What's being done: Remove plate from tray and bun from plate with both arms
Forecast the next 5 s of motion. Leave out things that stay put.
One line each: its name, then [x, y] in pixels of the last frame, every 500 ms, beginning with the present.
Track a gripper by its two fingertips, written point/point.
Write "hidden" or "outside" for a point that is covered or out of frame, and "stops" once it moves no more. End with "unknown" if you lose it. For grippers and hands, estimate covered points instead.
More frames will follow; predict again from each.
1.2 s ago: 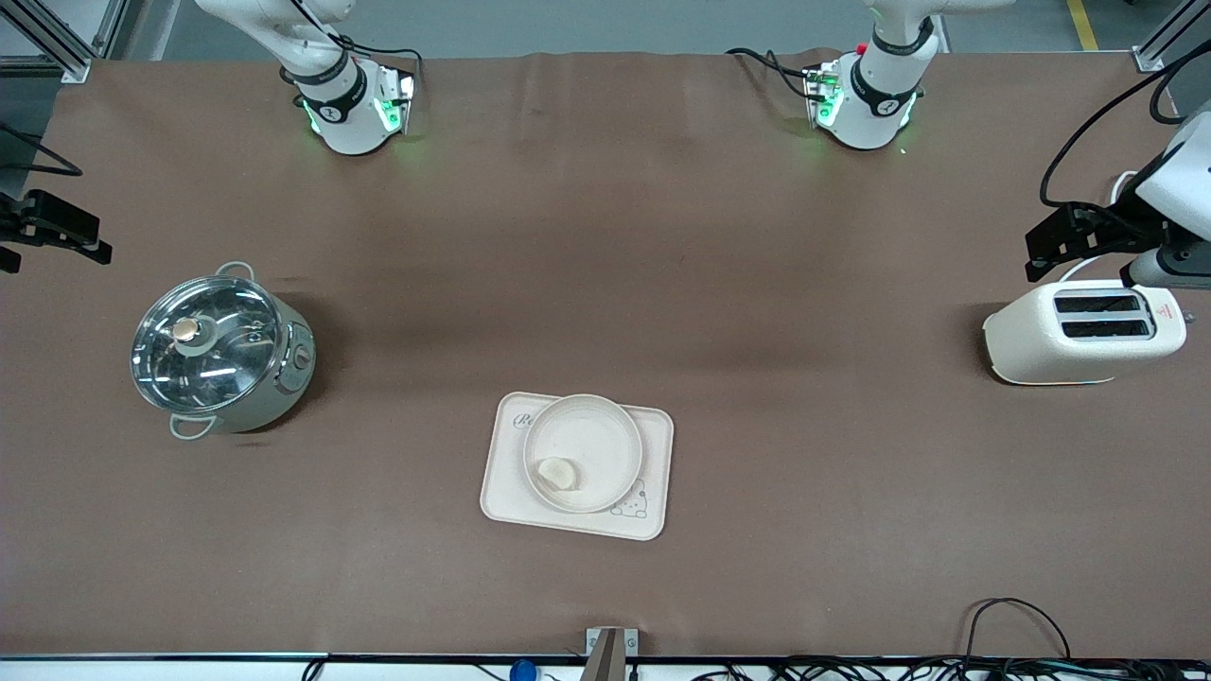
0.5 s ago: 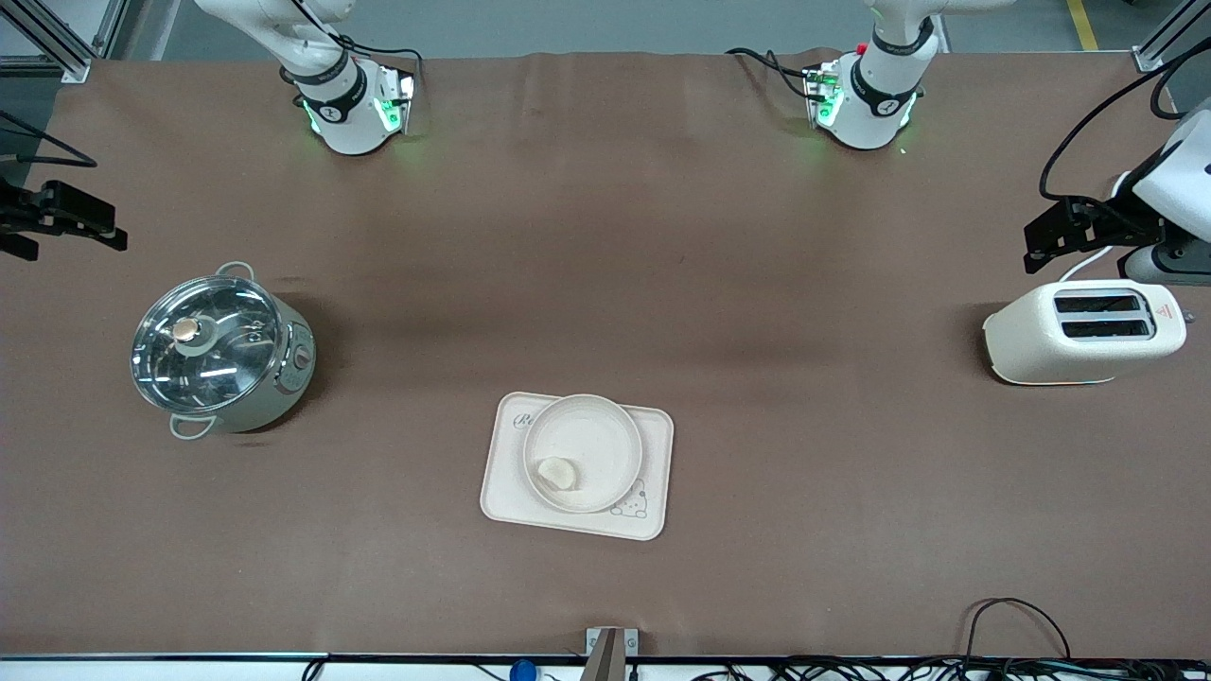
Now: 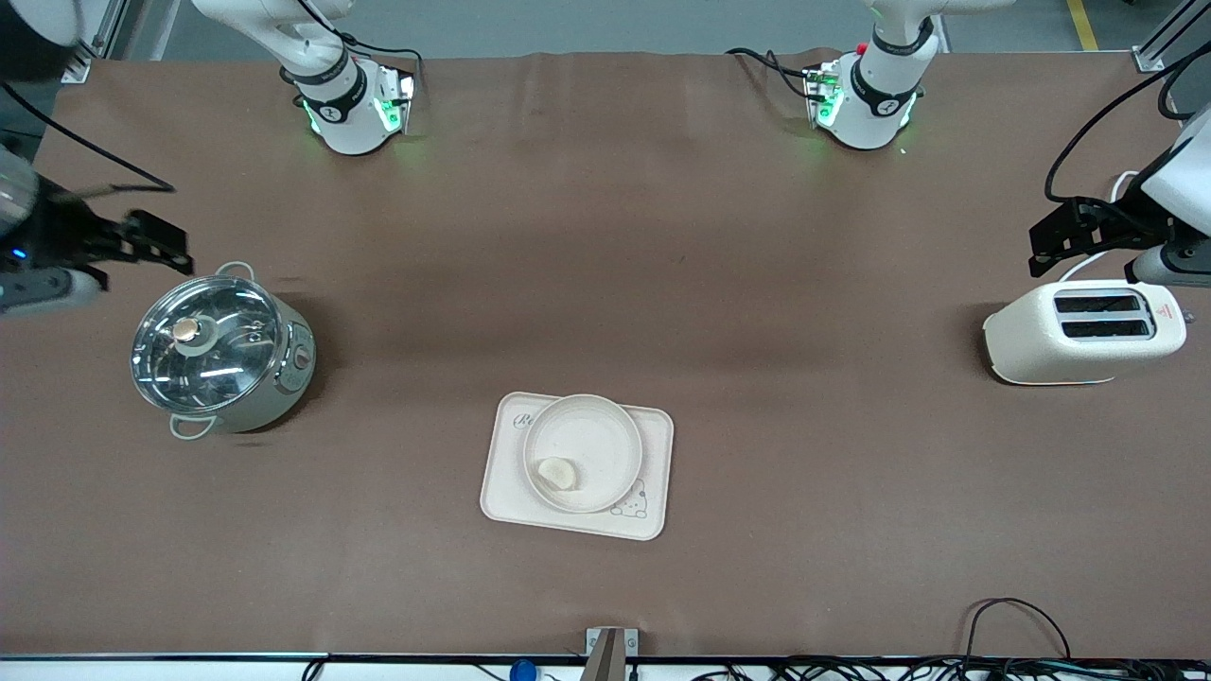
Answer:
round cream plate: [583, 452] [583, 452] [583, 452] [583, 452] [583, 452] [575, 454] [572, 414] [577, 343] [592, 325] stops
small white bun: [556, 473] [556, 473] [556, 473] [556, 473] [556, 473] [548, 476] [546, 438] [553, 367] [571, 344] [573, 344] hidden
robot's left gripper: [1036, 271]/[1125, 276] [1035, 273]/[1123, 276] [1032, 274]/[1119, 277] [1033, 274]/[1120, 277] [1034, 274]/[1121, 277] [1034, 274]/[1121, 277] [1034, 275]/[1121, 277] [1030, 271]/[1117, 273] [1017, 258]/[1100, 256] [850, 308]/[918, 297] [648, 354]/[704, 345]
robot's right gripper: [115, 285]/[193, 271] [295, 373]/[352, 362] [437, 419]/[482, 419] [509, 432]/[545, 436] [516, 443]/[534, 445] [523, 449]/[525, 450] [528, 413]/[530, 413] [522, 342]/[524, 342] [539, 321]/[542, 321] [519, 327]/[547, 325] [390, 341]/[437, 338]

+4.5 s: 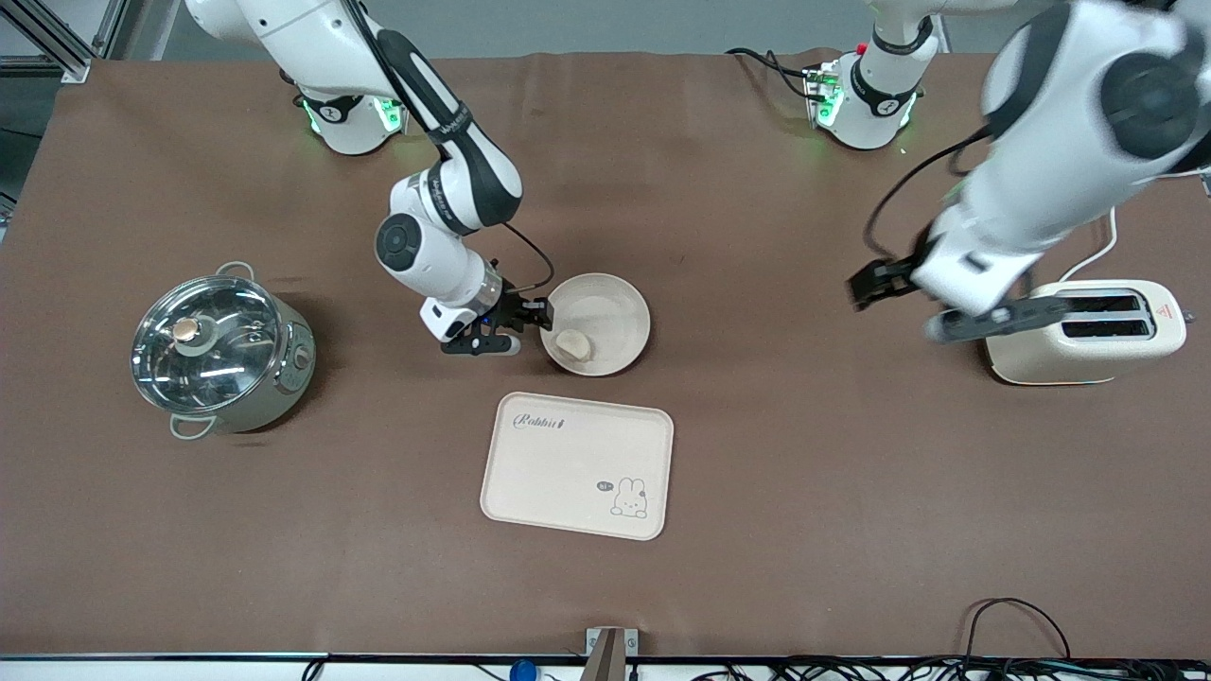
small white bun: [573, 344] hidden hidden hidden hidden hidden hidden hidden hidden hidden [836, 407]
robot's left gripper: [859, 305]/[927, 294] [654, 353]/[710, 343] [563, 354]/[612, 347] [565, 350]/[610, 340] [572, 353]/[591, 348] [582, 353]/[585, 352] [740, 392]/[744, 392] [835, 415]/[841, 416] [826, 423]/[867, 425] [880, 410]/[947, 412] [979, 312]/[1060, 315]
robot's right gripper: [520, 327]/[547, 325] [397, 340]/[444, 338] [175, 320]/[240, 313] [57, 254]/[133, 249] [28, 230]/[116, 225] [29, 231]/[117, 226] [42, 232]/[130, 225] stops

